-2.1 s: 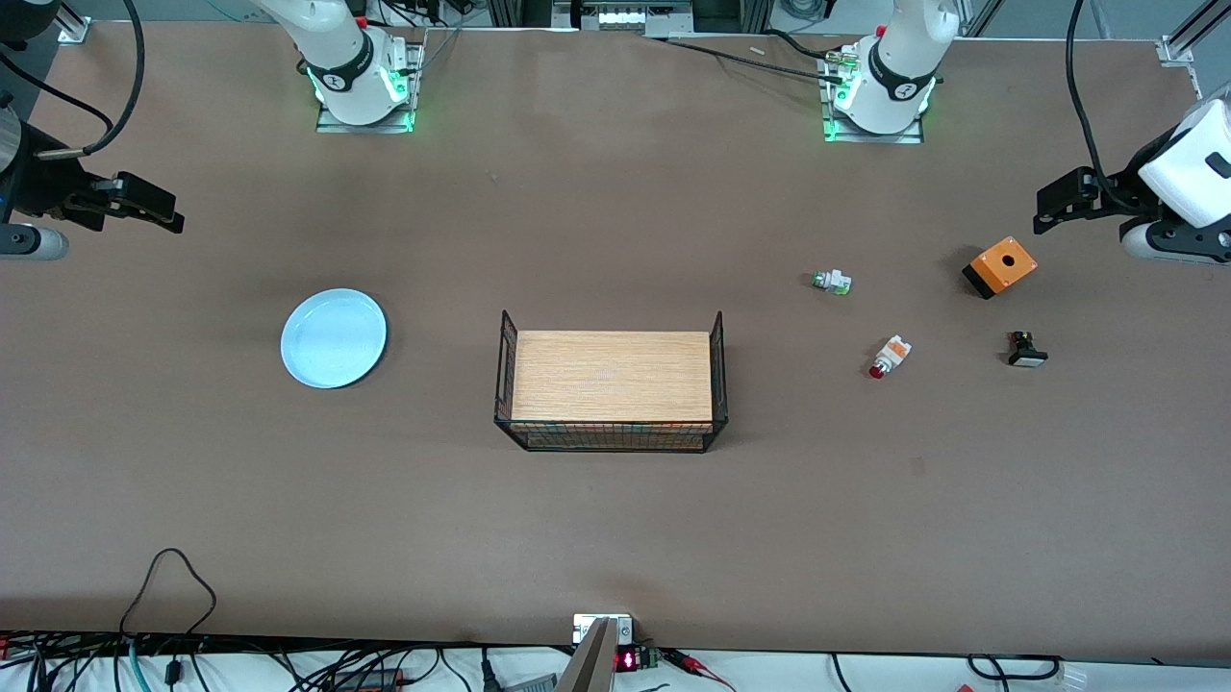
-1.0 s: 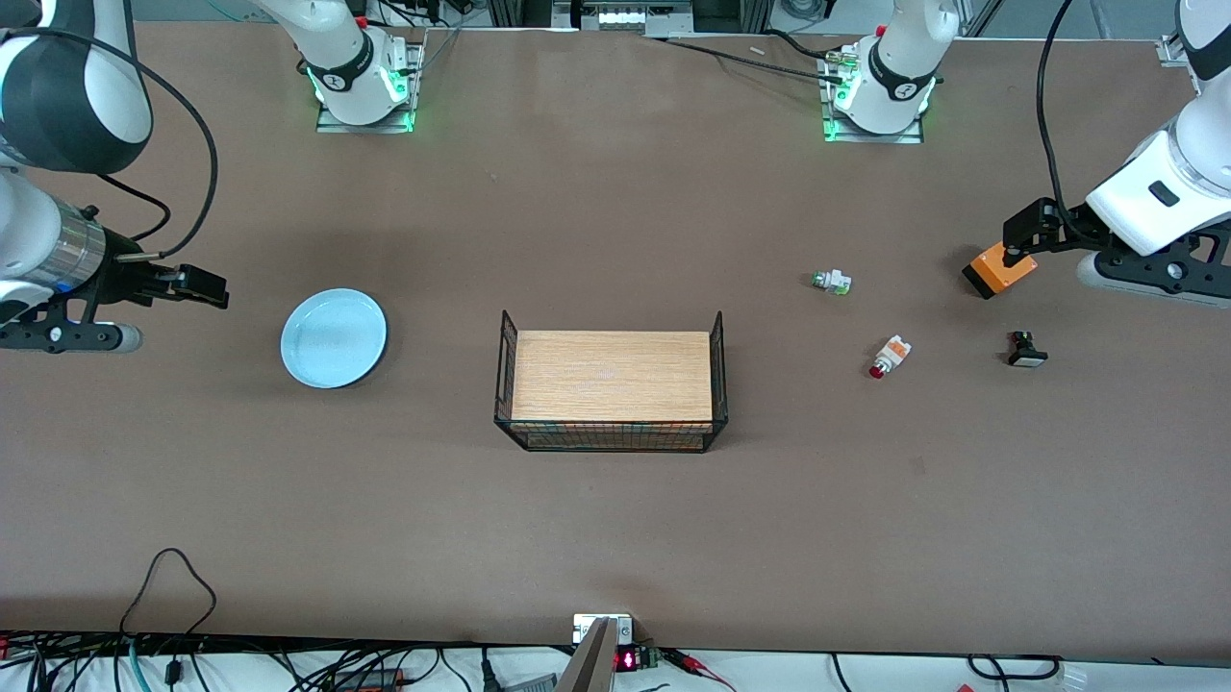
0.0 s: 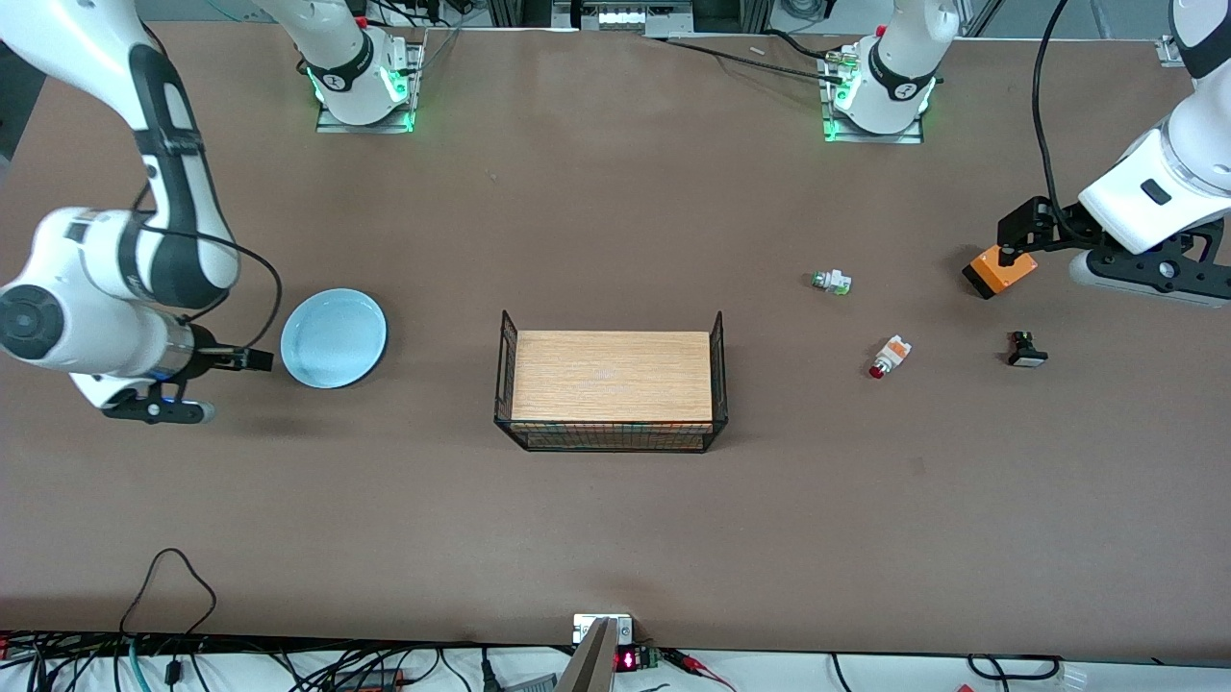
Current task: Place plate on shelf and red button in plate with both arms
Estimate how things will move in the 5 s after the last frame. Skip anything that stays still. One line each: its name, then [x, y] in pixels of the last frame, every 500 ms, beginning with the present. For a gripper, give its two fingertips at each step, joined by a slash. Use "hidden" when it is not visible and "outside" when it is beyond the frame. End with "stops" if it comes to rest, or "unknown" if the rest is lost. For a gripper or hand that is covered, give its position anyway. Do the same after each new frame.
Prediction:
light blue plate: [333, 338] [333, 338] [325, 336] [333, 330] [345, 321] [380, 309] [497, 298] [568, 325] [594, 348] [605, 359] [617, 354]
robot's right gripper: [208, 359]/[264, 364] [251, 351]/[302, 353] [264, 338]/[287, 337] [279, 325]/[282, 325] [269, 315]/[270, 315] [317, 292]/[319, 293] [443, 257]/[445, 258] [518, 287]/[520, 288] [550, 312]/[552, 313] [552, 332]/[553, 333] [540, 326]/[570, 346]

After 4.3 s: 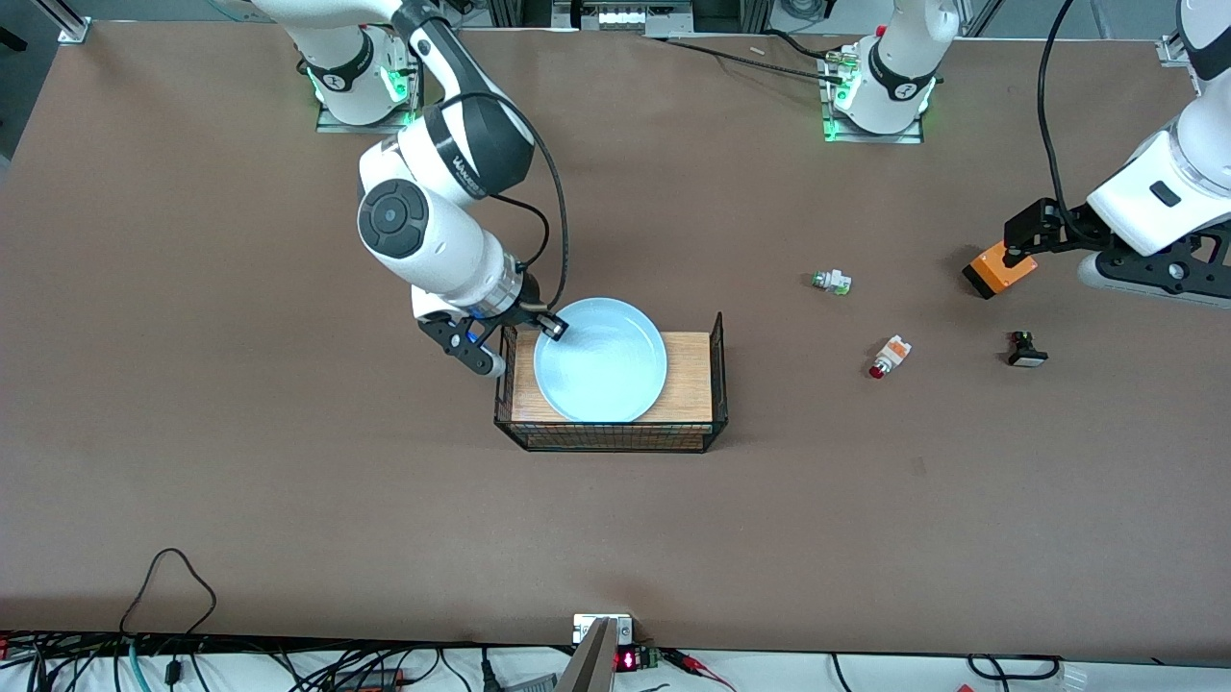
light blue plate: [600, 361] [612, 356] [623, 350] stops
red button with white body: [889, 356] [889, 356] [889, 356] hidden hidden hidden hidden hidden [721, 329] [673, 340] [638, 349]
robot's left gripper: [1010, 261]/[1093, 275] [1017, 263]/[1099, 276] [1008, 269]/[1088, 282] [954, 294]/[1018, 312] [900, 355]/[948, 386] [879, 343]/[920, 374] [877, 344]/[902, 364] [895, 350]/[915, 365] [802, 327]/[828, 340] [646, 321]/[673, 330] [625, 338]/[651, 345]
robot's right gripper: [551, 326]/[552, 326] [547, 334]/[562, 345] [488, 303]/[540, 330] [312, 305]/[381, 317] [145, 313]/[220, 316] [125, 296]/[196, 299] [141, 267]/[211, 266] [143, 266]/[212, 264] [124, 258]/[196, 256] [115, 253]/[188, 252] [114, 251]/[187, 250]

